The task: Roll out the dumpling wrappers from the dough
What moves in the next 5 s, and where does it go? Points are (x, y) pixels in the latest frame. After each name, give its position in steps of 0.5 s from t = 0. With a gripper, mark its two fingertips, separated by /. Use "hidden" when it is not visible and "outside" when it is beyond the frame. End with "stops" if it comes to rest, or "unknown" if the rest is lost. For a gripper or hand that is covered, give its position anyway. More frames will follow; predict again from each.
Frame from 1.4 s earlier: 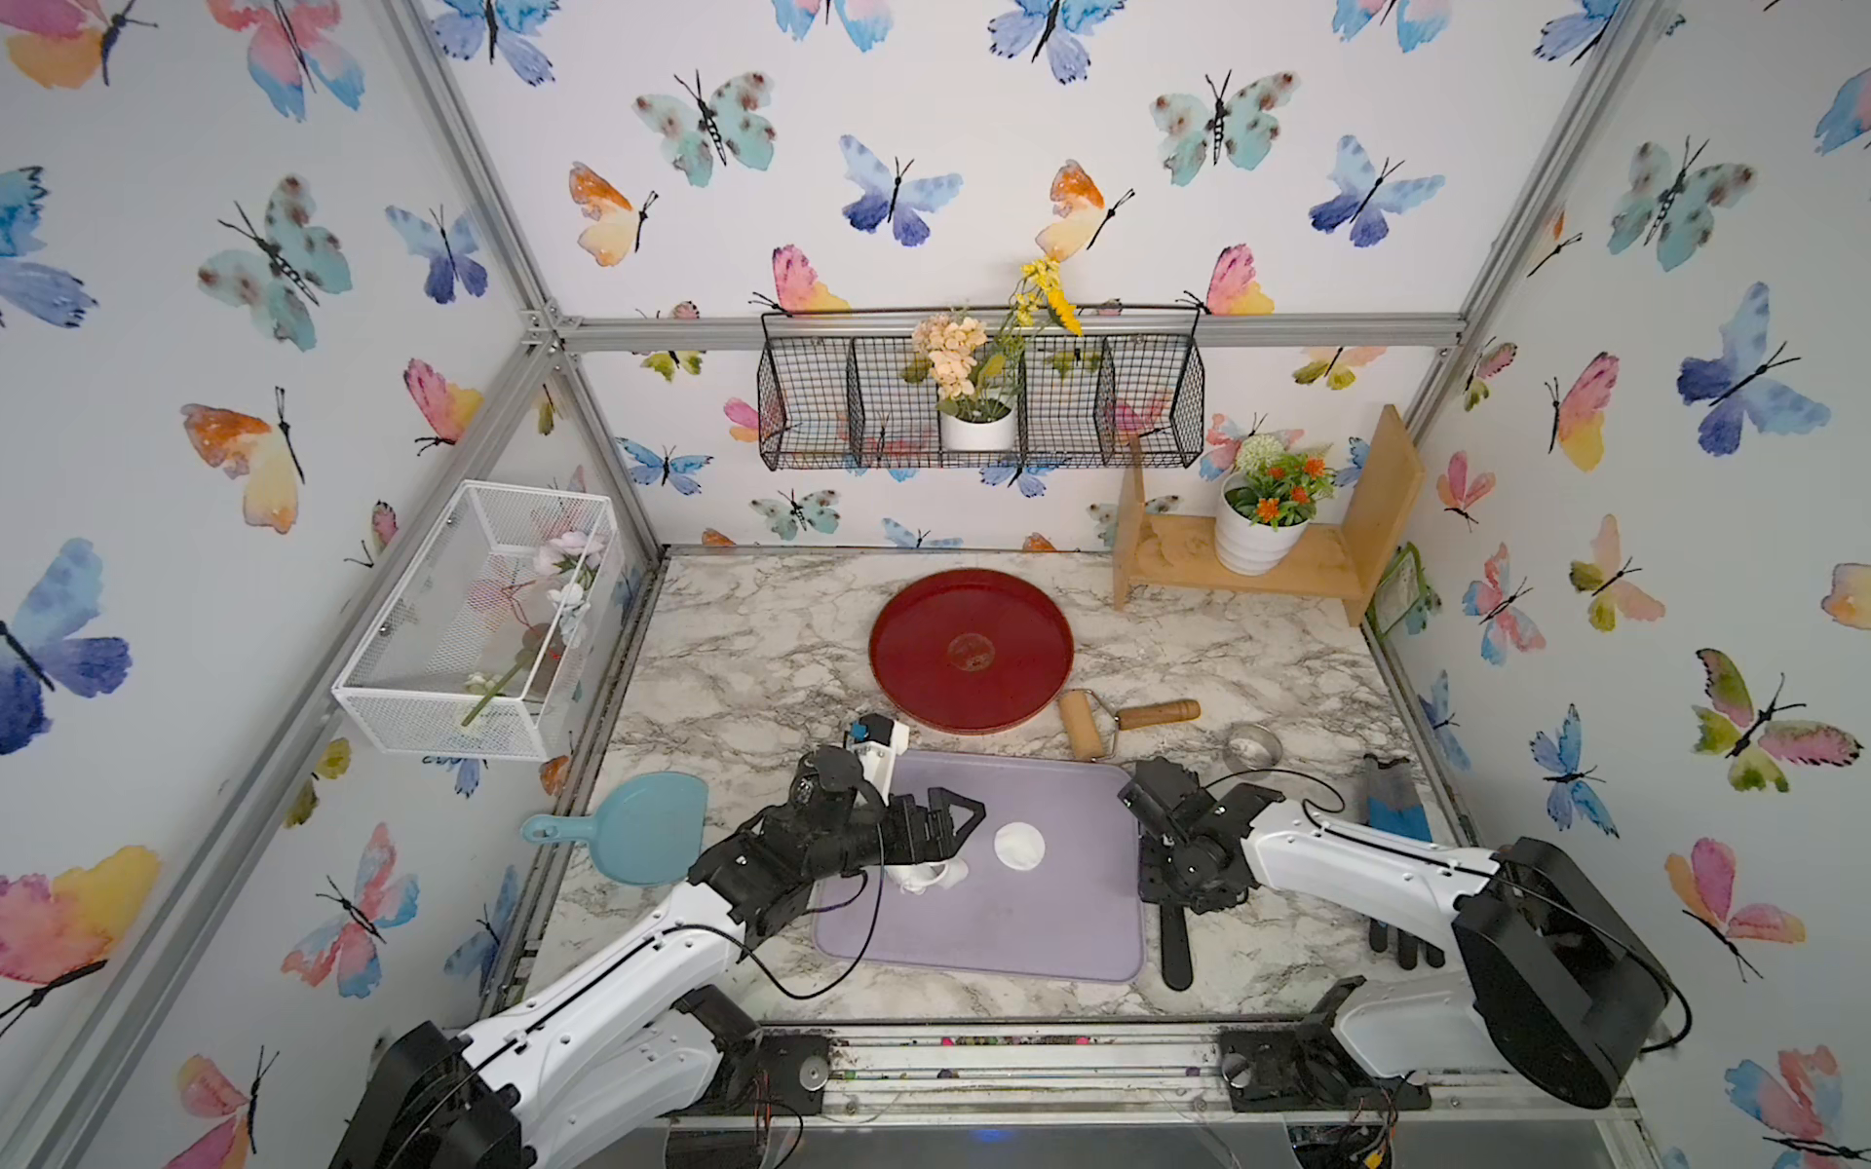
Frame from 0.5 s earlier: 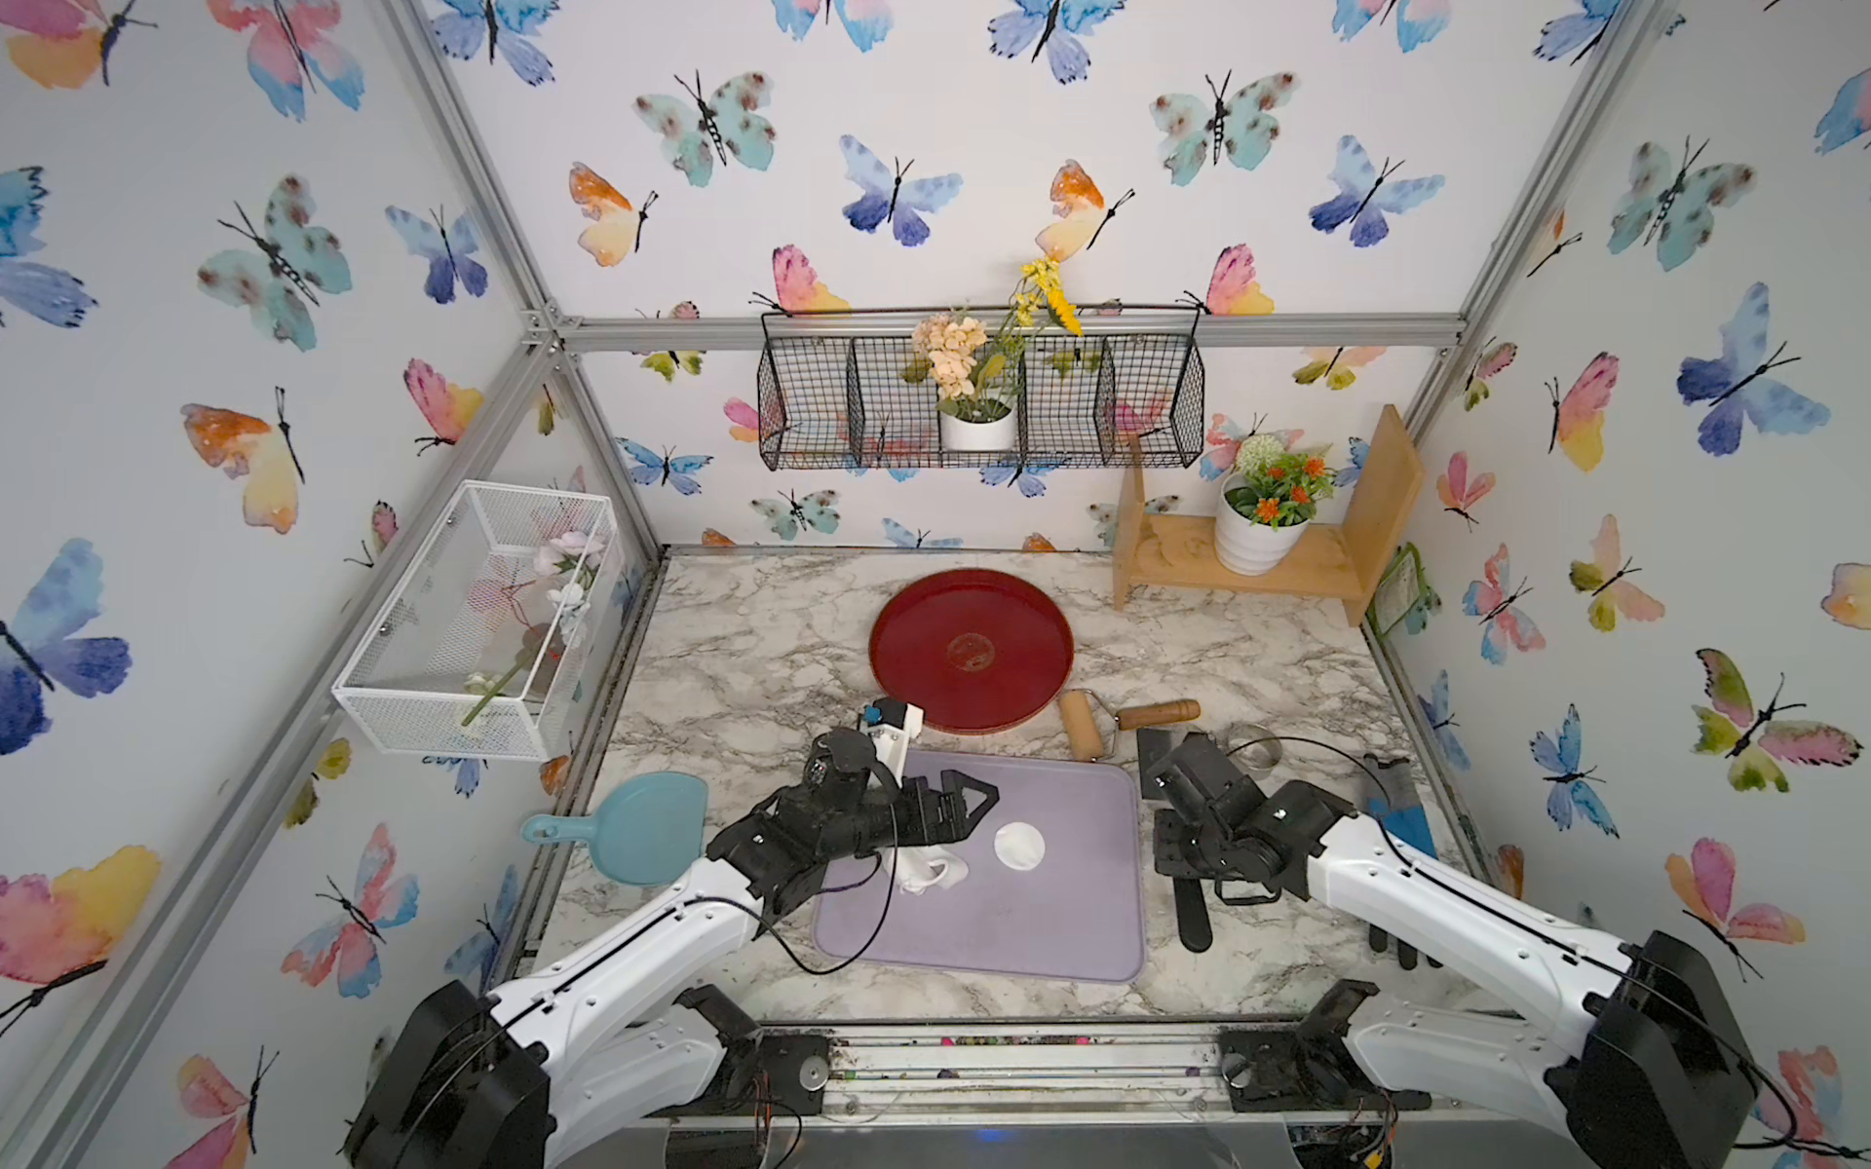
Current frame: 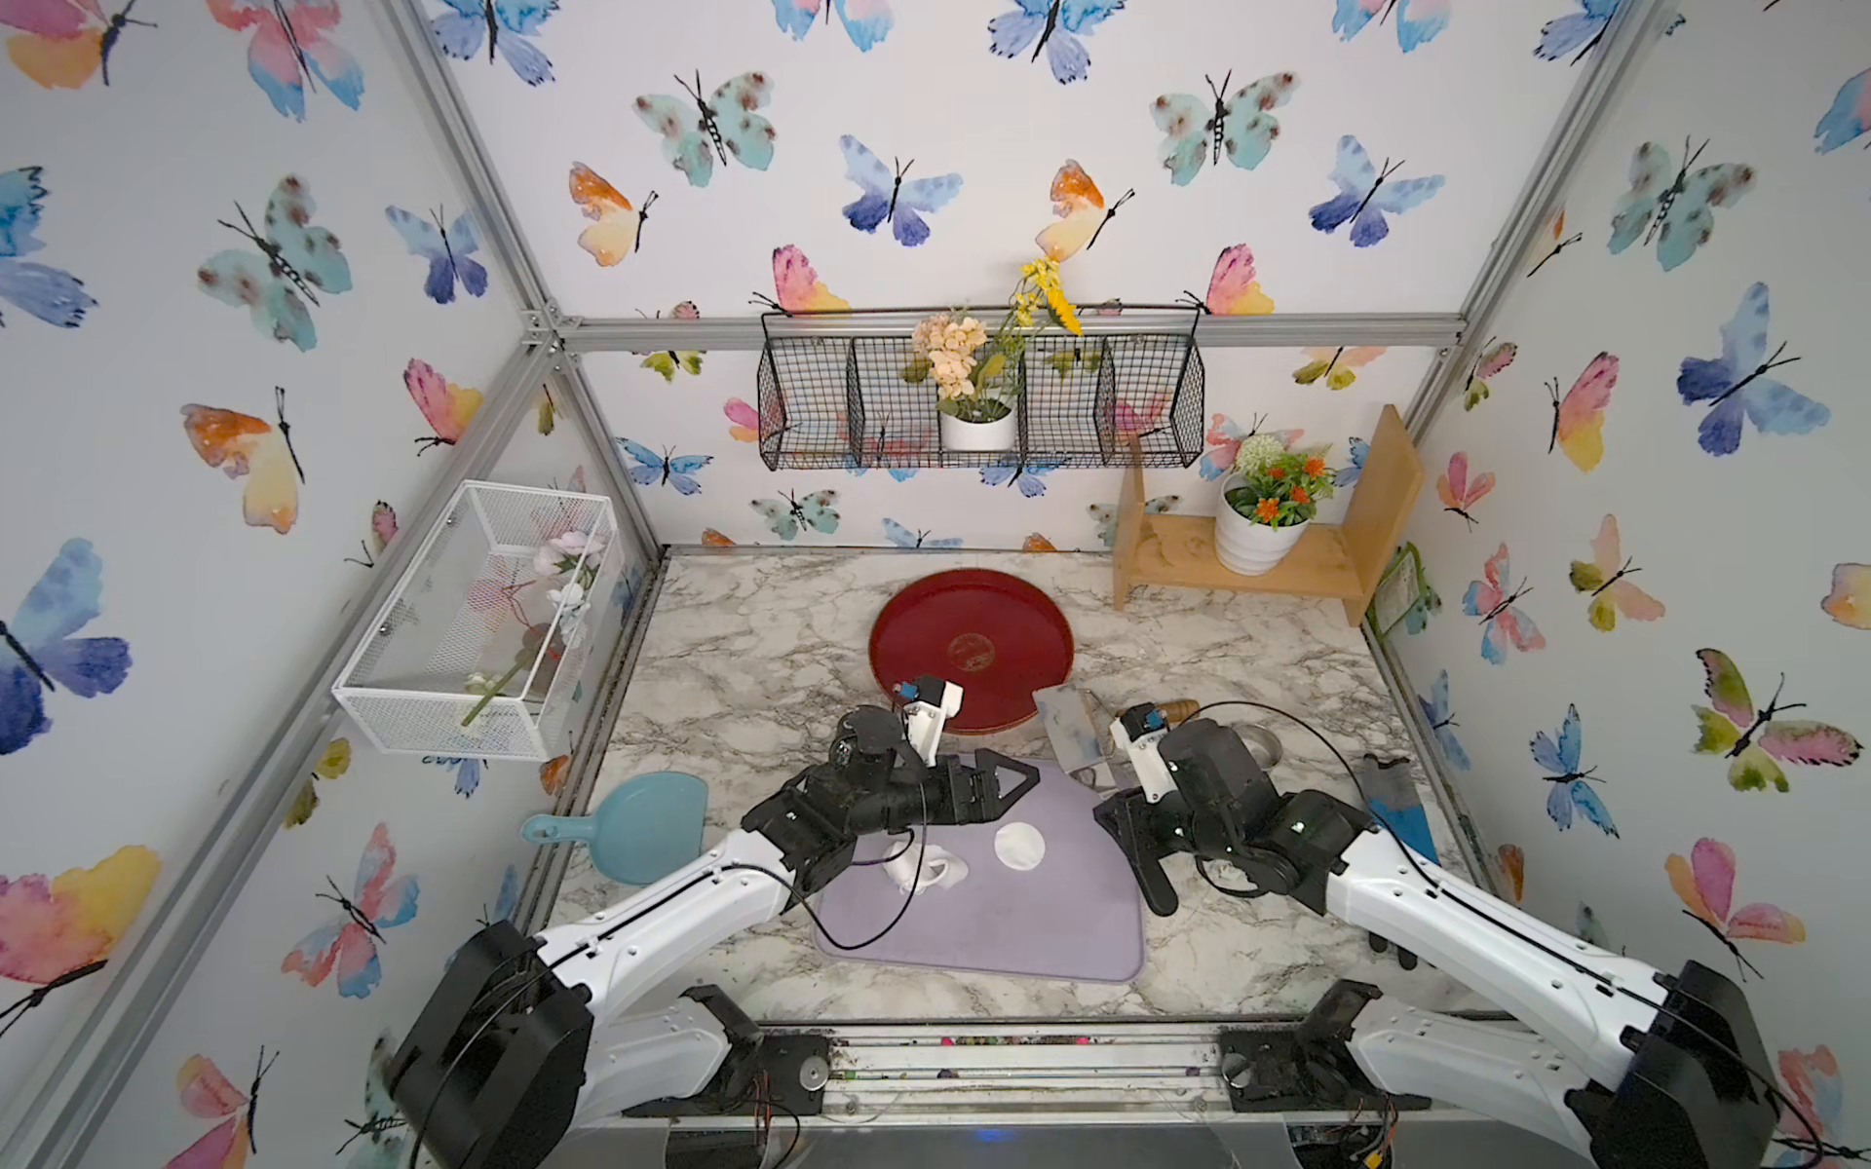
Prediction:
metal spatula with black handle: (1102, 792) (1088, 793) (1073, 794) (1049, 775) (1012, 725) (975, 676) (962, 645) (974, 641) (973, 636) (998, 649) (1048, 688)
robot's left gripper: (988, 778)/(1035, 773) (1003, 777)/(1039, 767) (1021, 761)/(1040, 755) (1028, 757)/(1030, 756) (966, 709)/(968, 707) (913, 658)/(914, 656) (910, 641)/(910, 639) (915, 644)/(915, 642) (914, 641)/(913, 639) (927, 644)/(923, 635) (926, 709)/(934, 677)
robot's right gripper: (1097, 814)/(1118, 806) (1071, 816)/(1089, 804) (1065, 827)/(1082, 812) (1057, 824)/(1088, 799) (1091, 737)/(1138, 733) (1065, 704)/(1091, 715) (1042, 666)/(1062, 671) (1035, 618)/(1046, 620) (1041, 609)/(1046, 610) (1052, 606)/(1055, 607) (1098, 653)/(1103, 652)

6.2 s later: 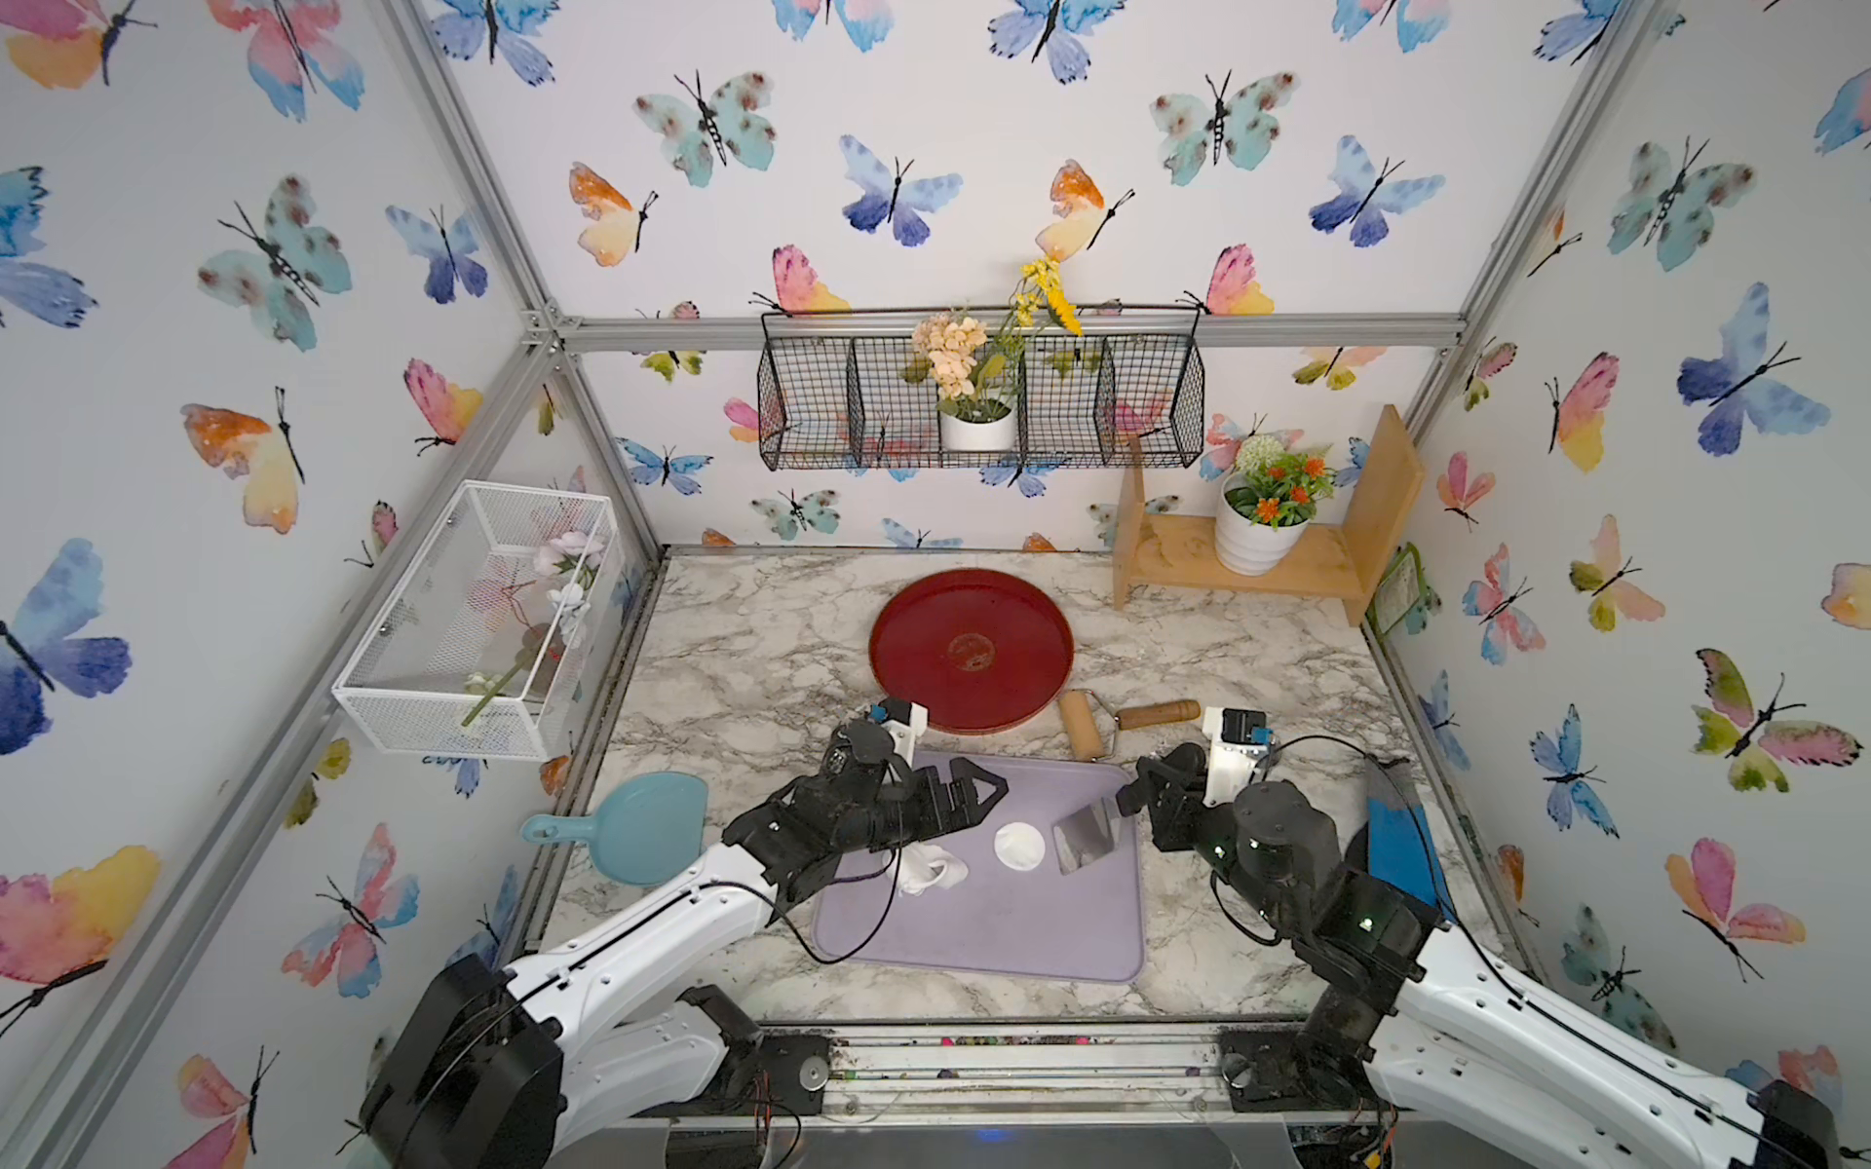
lump of white dough: (924, 868) (924, 868) (924, 868) (924, 868) (924, 868) (910, 868) (893, 869) (875, 871) stops
robot's left gripper: (950, 804)/(1005, 786) (958, 810)/(1015, 794) (957, 827)/(1017, 814) (955, 838)/(1015, 824) (954, 838)/(1014, 824) (953, 837)/(1014, 824) (912, 832)/(972, 812) stops
robot's right gripper: (1141, 759)/(1154, 760) (1139, 744)/(1152, 746) (1149, 758)/(1160, 761) (1148, 754)/(1160, 757) (1157, 766)/(1169, 769) (1158, 769)/(1168, 774) (1155, 771)/(1166, 775) (1148, 777)/(1158, 783) (1149, 785)/(1158, 790) stops

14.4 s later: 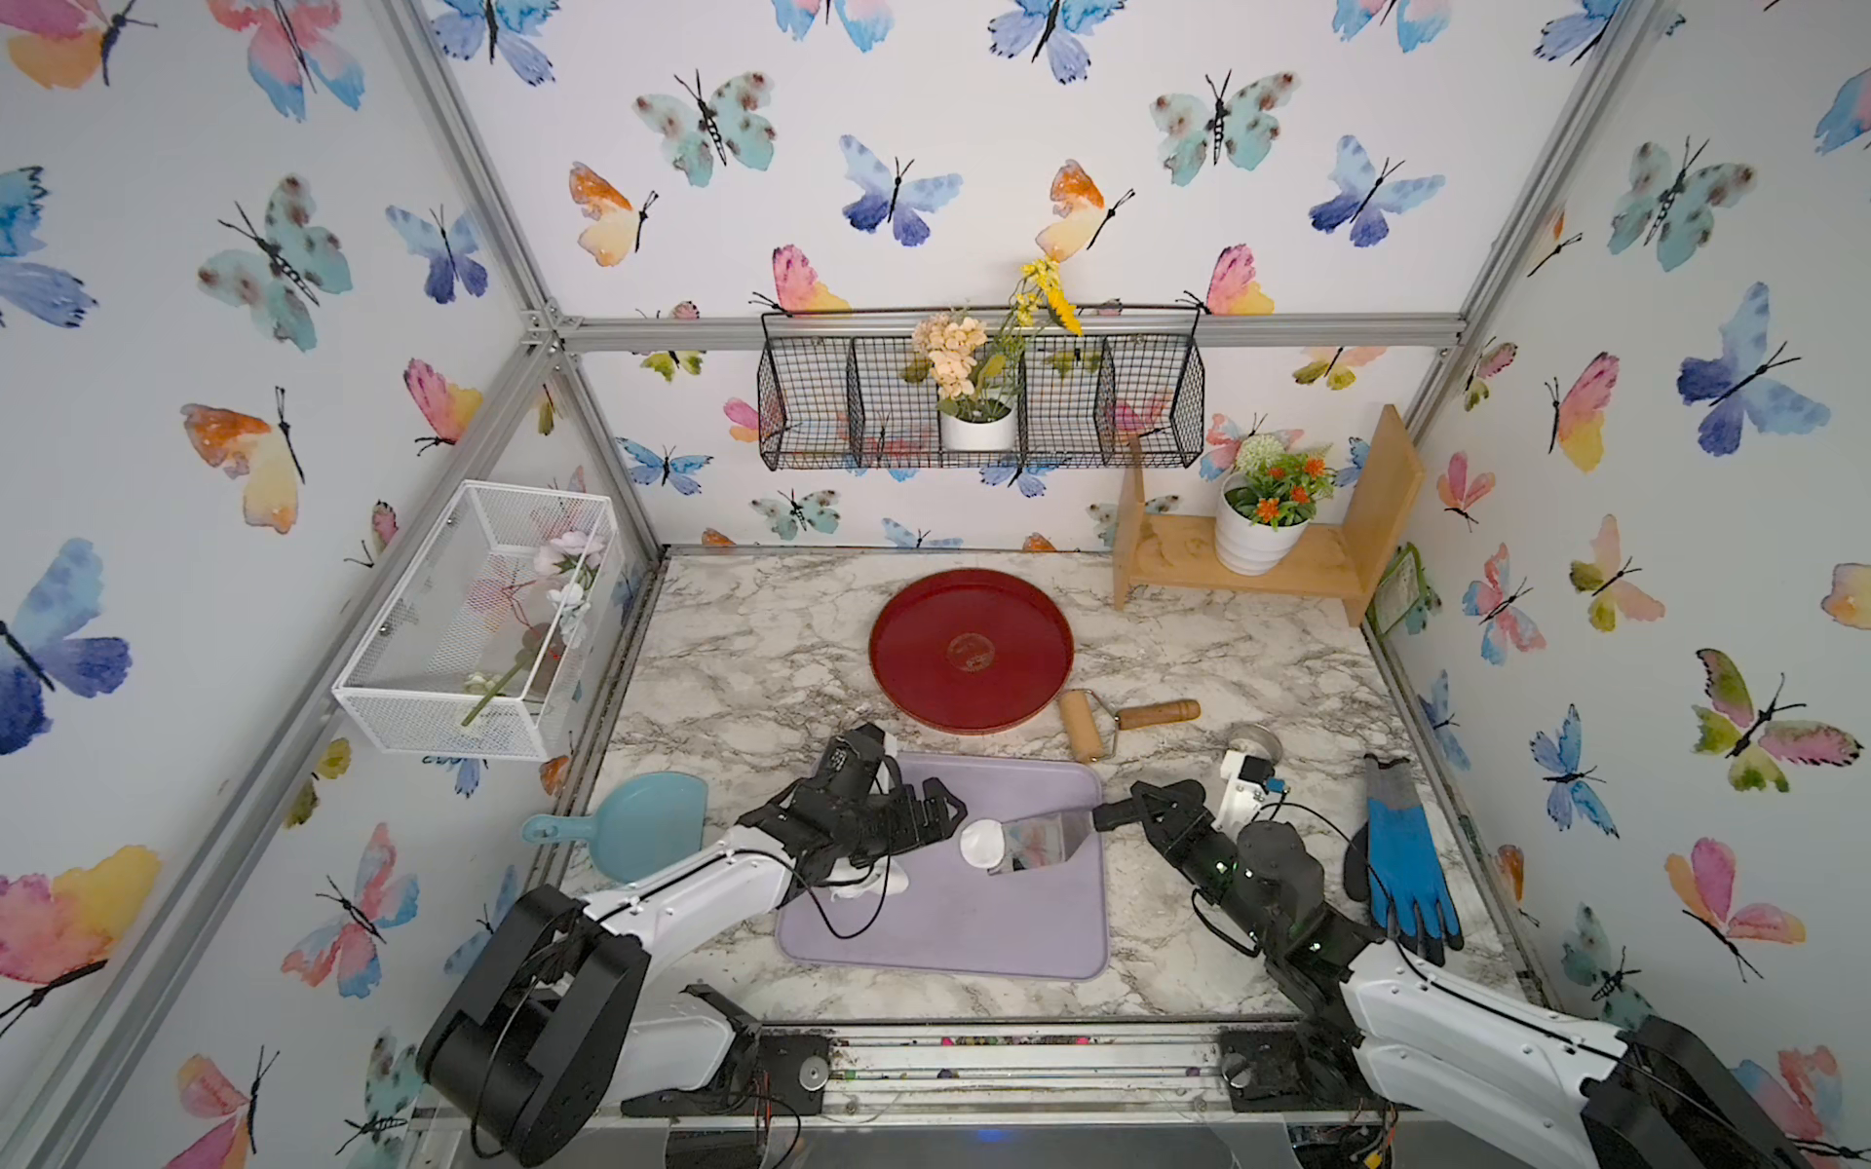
metal spatula with black handle: (1085, 824) (1076, 818) (1072, 816) (1069, 814) (1064, 810) (1062, 802) (1043, 710) (1010, 635) (991, 615) stops
round white dumpling wrapper: (982, 842) (982, 842) (981, 842) (980, 842) (979, 842) (970, 827) (949, 733) (944, 663) (946, 654) (951, 658) (959, 662)
robot's left gripper: (907, 832)/(965, 810) (937, 831)/(995, 816) (923, 841)/(985, 824) (920, 844)/(978, 823) (920, 842)/(978, 821) (913, 842)/(972, 819) (886, 752)/(942, 724) (860, 742)/(917, 714) (852, 752)/(909, 724) (848, 773)/(905, 746) (850, 778)/(906, 750)
robot's right gripper: (1135, 786)/(1140, 792) (1126, 782)/(1131, 788) (1122, 780)/(1127, 786) (1118, 778)/(1123, 784) (1114, 774)/(1118, 781) (1114, 768)/(1117, 775) (1093, 675)/(1097, 680) (1049, 586)/(1057, 591) (1009, 562)/(1020, 564) (990, 550)/(1001, 550) (987, 556)/(998, 556)

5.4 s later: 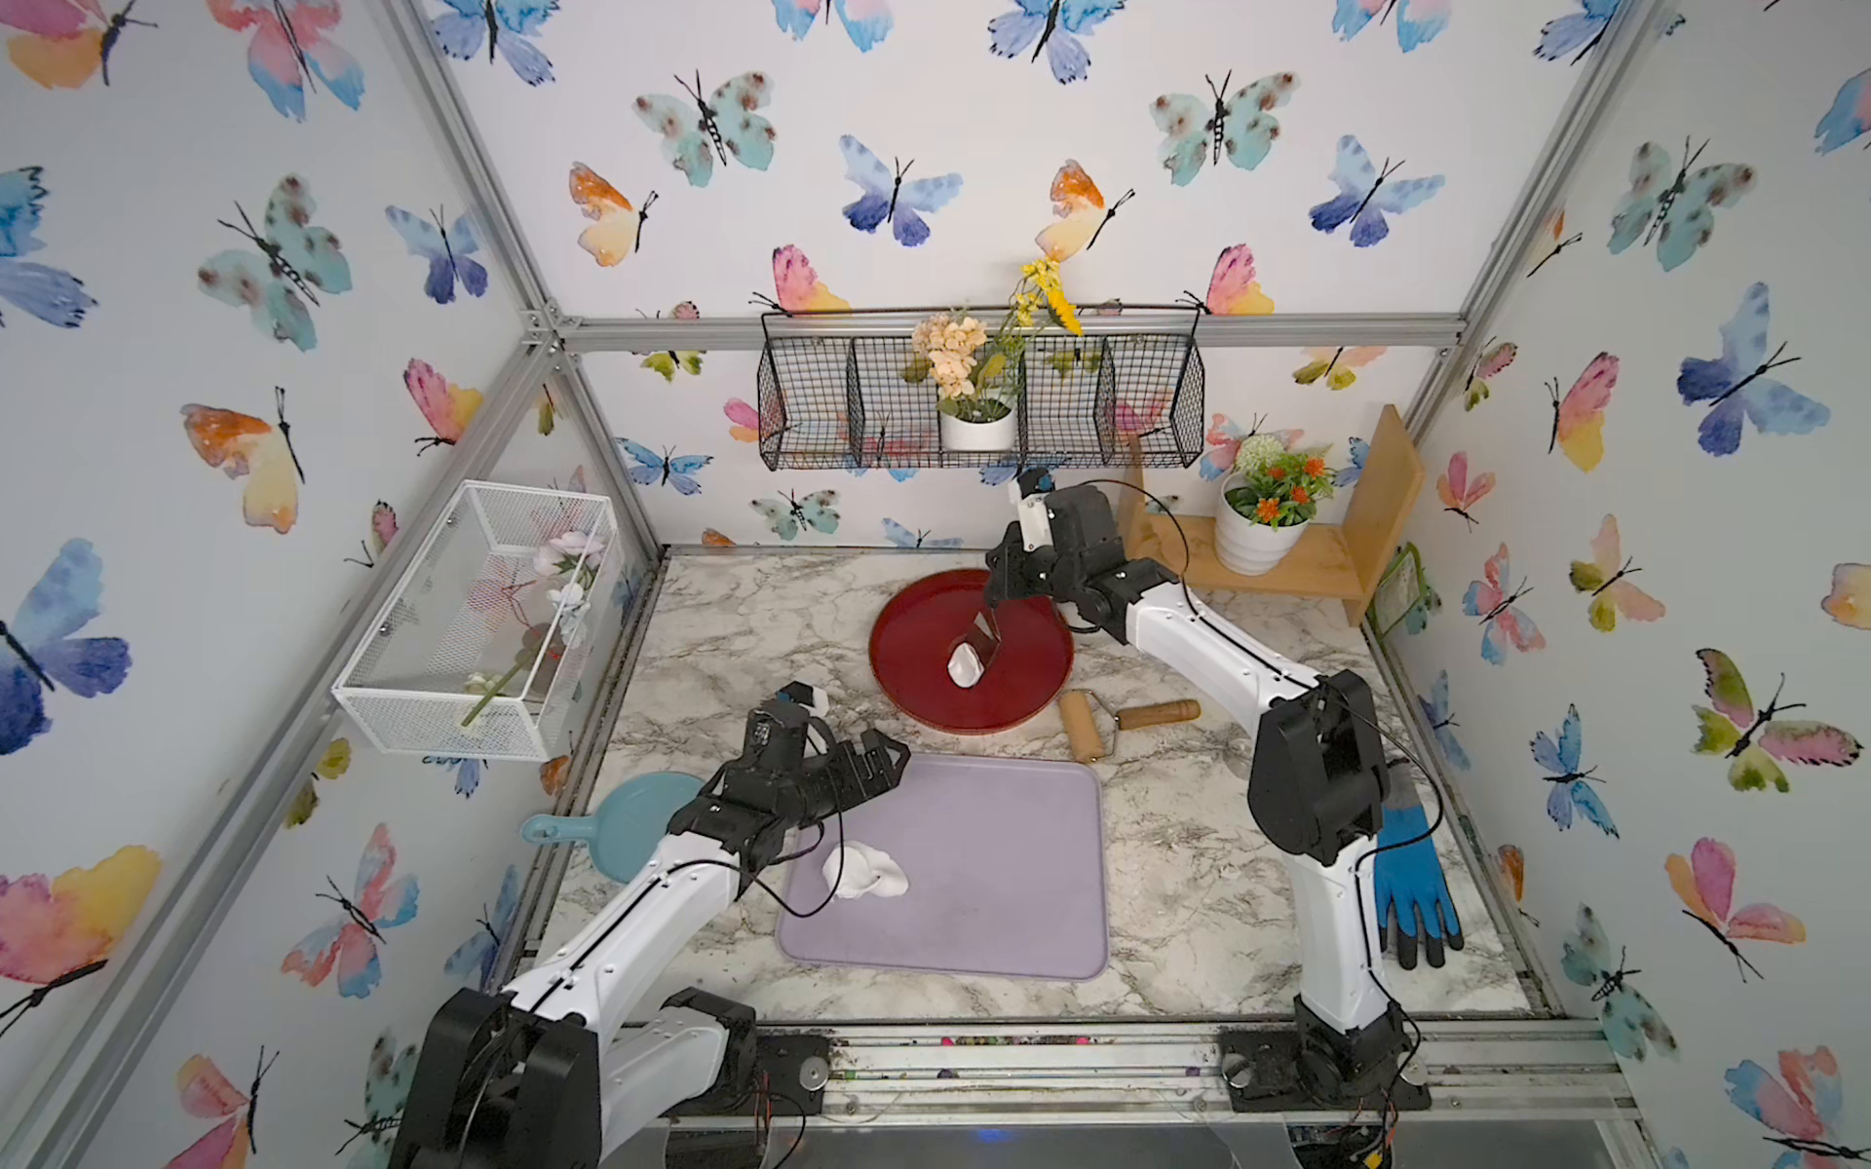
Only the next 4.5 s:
metal spatula with black handle: (988, 614) (984, 618) (979, 622) (983, 619) (1019, 620) (1042, 722) (1040, 800) (1047, 818) stops
robot's left gripper: (850, 778)/(906, 750) (849, 787)/(906, 759) (848, 793)/(905, 765) (848, 793)/(904, 765) (847, 786)/(903, 759) (838, 765)/(895, 746) (834, 779)/(890, 763) (834, 786)/(889, 769) (797, 791)/(861, 768) (733, 727)/(811, 716)
robot's right gripper: (988, 555)/(999, 553) (975, 558)/(987, 554) (955, 569)/(967, 562) (959, 574)/(970, 566) (994, 567)/(1007, 561) (1044, 669)/(1056, 665) (1051, 747)/(1061, 746) (1091, 749)/(1127, 751) (1137, 727)/(1201, 731) (1218, 708)/(1298, 719)

